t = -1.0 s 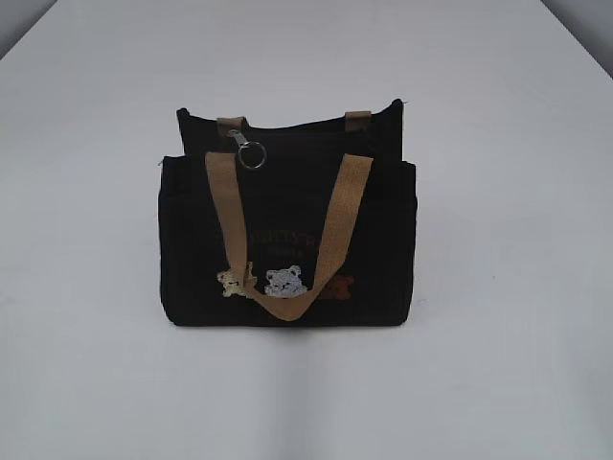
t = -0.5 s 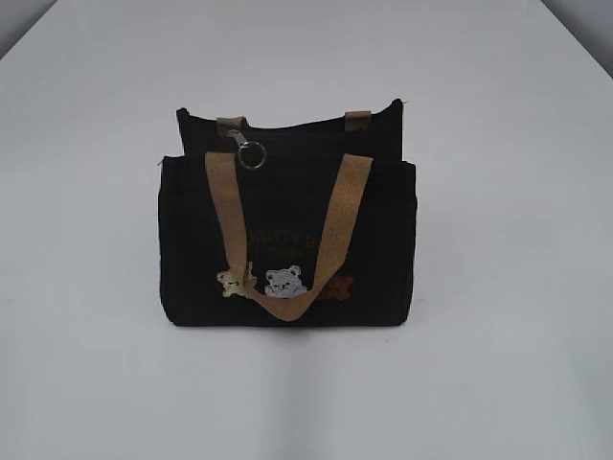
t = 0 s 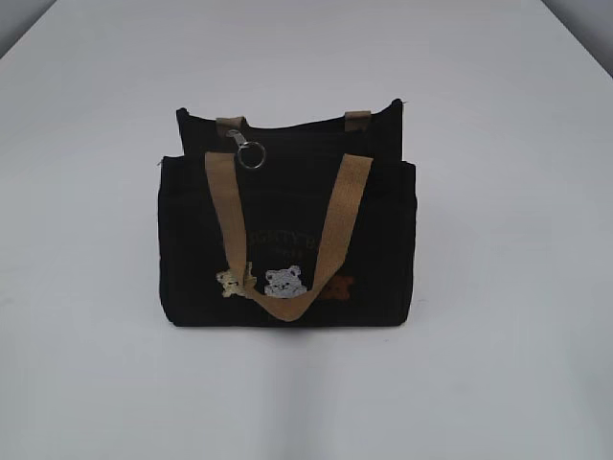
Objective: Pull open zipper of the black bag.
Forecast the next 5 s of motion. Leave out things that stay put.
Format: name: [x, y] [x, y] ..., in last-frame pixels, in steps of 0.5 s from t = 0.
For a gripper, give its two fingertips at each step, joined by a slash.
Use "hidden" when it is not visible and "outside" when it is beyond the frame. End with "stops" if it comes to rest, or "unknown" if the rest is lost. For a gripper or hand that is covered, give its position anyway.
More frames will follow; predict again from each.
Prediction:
black bag with tan straps: [288, 220] [288, 220] [288, 220] [288, 220] [291, 213] [291, 216] [295, 219] [299, 222] [304, 225] stops
metal ring zipper pull: [248, 151] [248, 151] [248, 151] [248, 151] [253, 137] [252, 141] [256, 145] [260, 148] stops
robot's left gripper: outside outside [96, 183]/[119, 208] [158, 222]/[172, 259] [169, 192]/[184, 226] [167, 192]/[183, 223] [226, 208]/[228, 212] stops
robot's right gripper: outside outside outside outside outside outside outside [426, 135]/[451, 97] [278, 165]/[297, 126] [253, 185]/[271, 148] [266, 155]/[269, 150]

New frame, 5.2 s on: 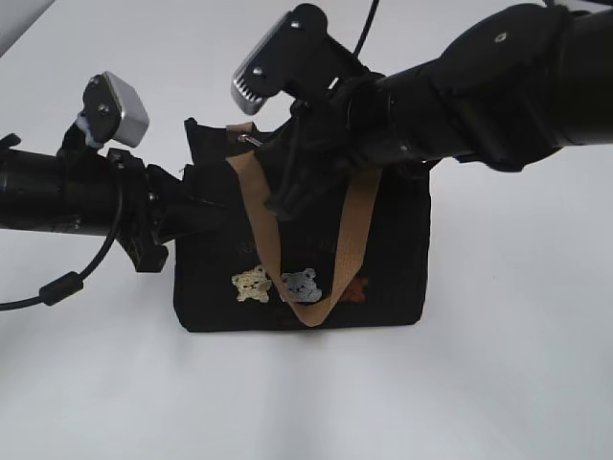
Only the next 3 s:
black bag with tan straps: [303, 227] [313, 226] [315, 225] stops
metal ring zipper pull: [262, 149] [330, 150] [381, 158] [418, 163] stops
robot's left gripper: [223, 210]/[225, 214] [231, 209]/[233, 213] [206, 217]/[221, 230] [21, 190]/[43, 193] outside stops
robot's right gripper: [266, 159]/[269, 154] [432, 157]/[432, 157] [451, 170]/[487, 175] outside outside stops

